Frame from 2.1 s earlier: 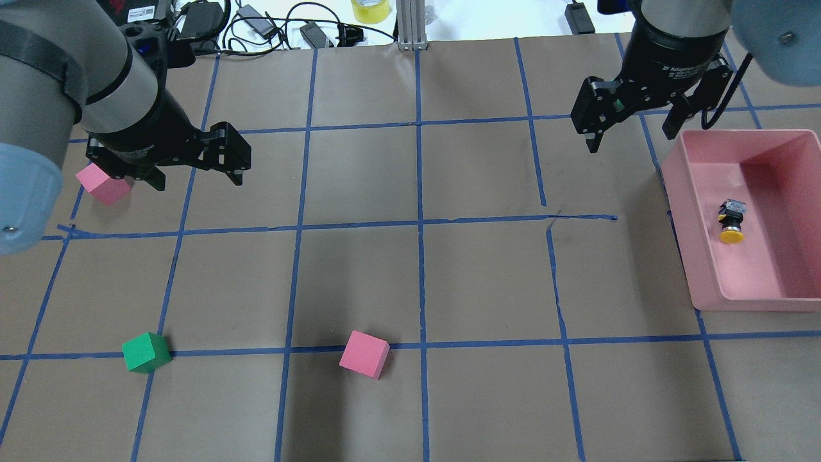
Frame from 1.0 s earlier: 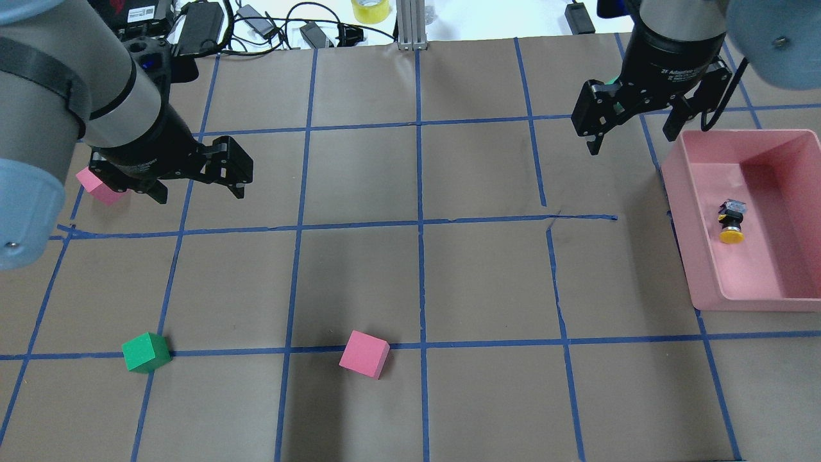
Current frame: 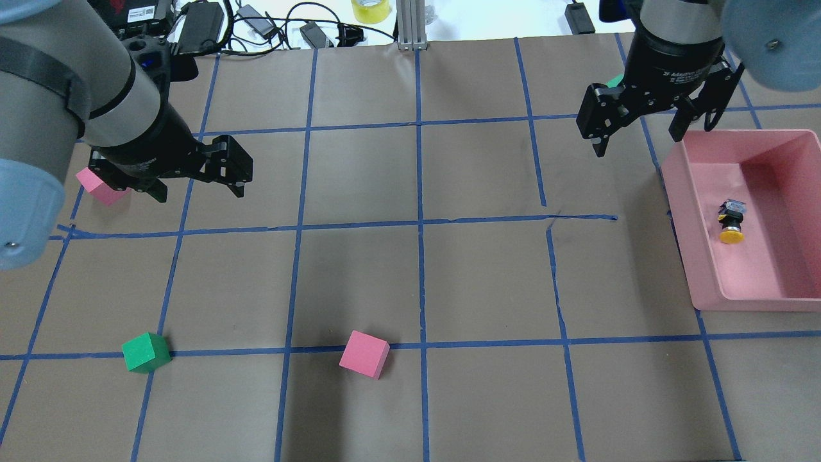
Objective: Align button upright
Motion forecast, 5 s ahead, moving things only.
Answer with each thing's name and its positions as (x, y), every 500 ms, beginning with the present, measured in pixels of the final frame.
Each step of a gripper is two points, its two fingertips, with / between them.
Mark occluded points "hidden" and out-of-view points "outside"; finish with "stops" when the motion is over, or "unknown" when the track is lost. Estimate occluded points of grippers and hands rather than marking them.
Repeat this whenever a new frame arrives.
robot's left gripper: (168, 196)/(238, 191) (163, 179)/(235, 174) stops
robot's right gripper: (600, 151)/(671, 137) (607, 149)/(678, 135) (647, 135)/(720, 124) (719, 114)/(792, 102) (751, 117)/(819, 110) (731, 133)/(790, 129) (733, 166)/(790, 166) (742, 179)/(796, 182) (735, 189)/(788, 193) (721, 206)/(772, 212) (709, 224)/(759, 230)

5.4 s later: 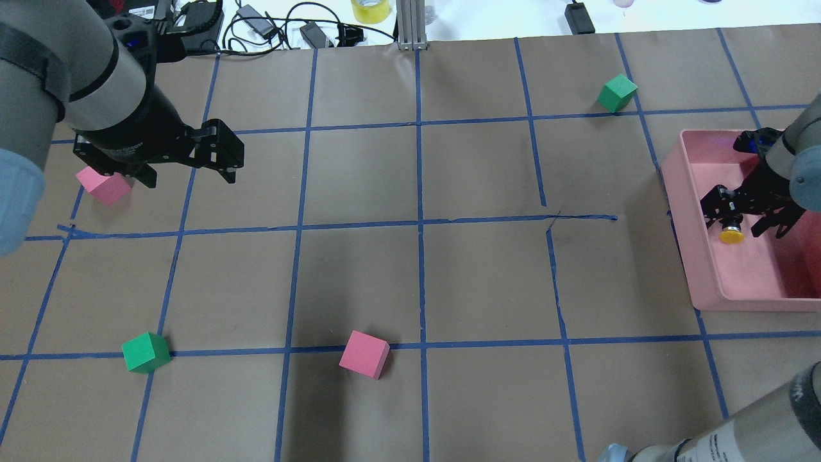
yellow-capped black push button: (731, 221) (731, 221) (746, 215) (765, 202) (777, 168) (701, 145) (580, 141) (491, 159) (448, 172) (427, 180) (414, 190)
robot's right gripper: (705, 226)/(754, 232) (711, 230)/(749, 235) (734, 226)/(752, 228) (754, 210)/(773, 212) (773, 180)/(794, 182) (691, 156)/(712, 157) (570, 151)/(589, 150) (485, 168)/(502, 166) (440, 180)/(456, 178) (420, 190)/(435, 187) (406, 198)/(421, 197)

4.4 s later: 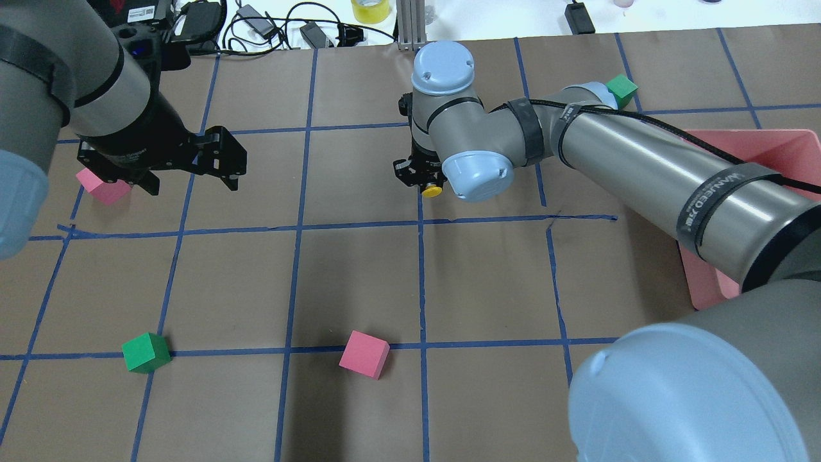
yellow-capped black push button: (430, 178) (417, 188) (408, 195) stops
robot's left gripper: (160, 189)/(232, 184) (160, 189)/(232, 184) (160, 189)/(232, 184) (162, 194)/(234, 190) (164, 197)/(235, 193) (167, 201)/(238, 196) (184, 197)/(251, 191) (204, 195)/(267, 191) (234, 209)/(292, 205) (278, 215)/(329, 207) (325, 225)/(370, 208)
robot's right gripper: (423, 188)/(439, 185) (408, 196)/(423, 194) (403, 203)/(418, 202) (403, 204)/(418, 203) (399, 203)/(422, 202) (400, 190)/(434, 187) (417, 177)/(462, 171) (484, 147)/(534, 141) (520, 142)/(576, 139) (522, 152)/(580, 149) (524, 157)/(583, 153)

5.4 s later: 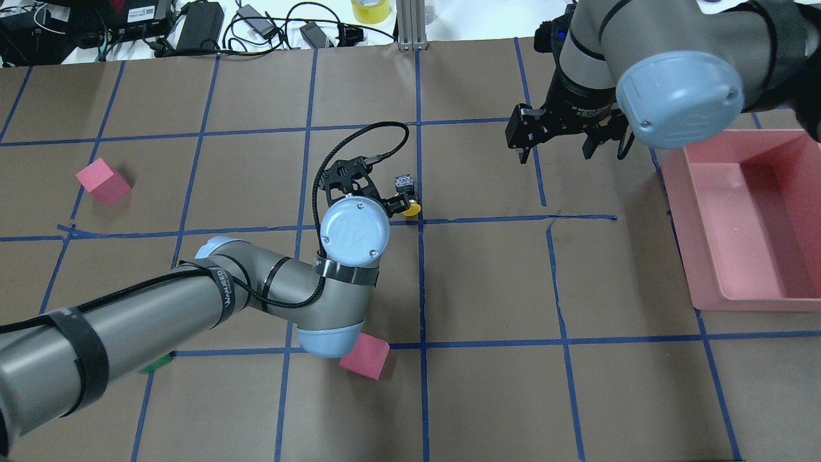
robot's left gripper: (347, 222)/(390, 204) (377, 205)/(418, 187) (383, 198)/(424, 186) (381, 199)/(422, 189) (384, 199)/(419, 190) (388, 195)/(415, 188) (395, 190)/(408, 187) (402, 185)/(403, 185) (400, 187)/(403, 186) (388, 189)/(415, 184) (386, 193)/(415, 187)
robot's right gripper: (524, 158)/(583, 154) (528, 151)/(589, 147) (531, 150)/(595, 146) (530, 157)/(593, 153) (531, 150)/(595, 147) (548, 144)/(614, 138) (556, 146)/(623, 140) (568, 130)/(640, 125) (569, 137)/(642, 132) (548, 142)/(618, 139) (555, 145)/(625, 143)

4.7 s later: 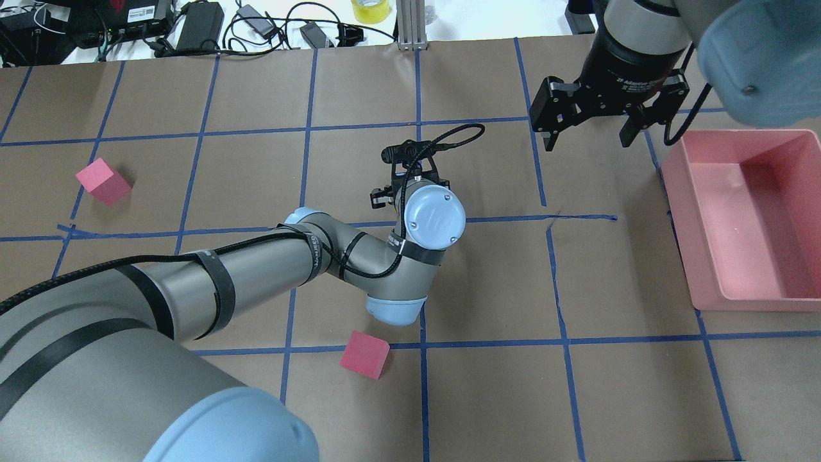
robot's left gripper: (387, 189)/(416, 184) (385, 197)/(413, 193) (385, 204)/(410, 199) (387, 204)/(409, 200) (390, 200)/(408, 197) (394, 183)/(413, 180) (389, 202)/(408, 198) (400, 222)/(417, 213) (409, 224)/(425, 214) (403, 222)/(430, 204) (378, 208)/(418, 181)
robot's right gripper: (549, 144)/(620, 141) (558, 146)/(628, 144) (564, 153)/(634, 152) (564, 154)/(635, 152) (565, 155)/(635, 154) (565, 156)/(635, 154) (564, 153)/(634, 152) (562, 148)/(632, 146) stops

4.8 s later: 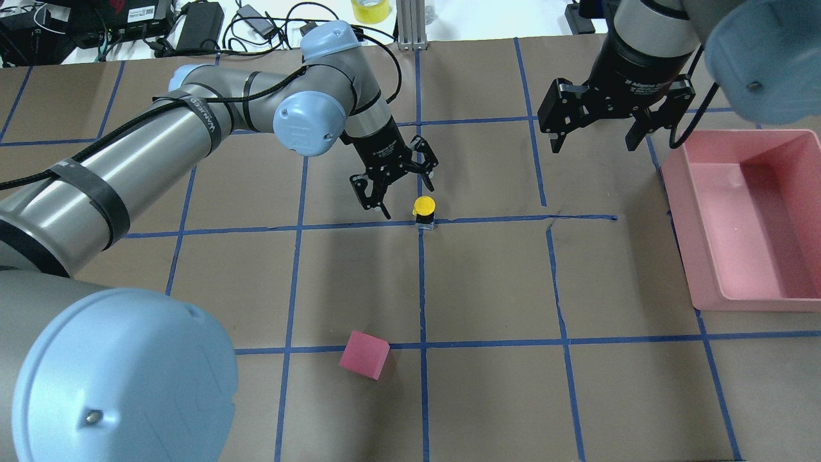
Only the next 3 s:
robot's left gripper: (388, 216)/(426, 190) (344, 193)/(392, 170) (259, 167)/(322, 157) (220, 161)/(290, 151) (189, 144)/(261, 136) stops

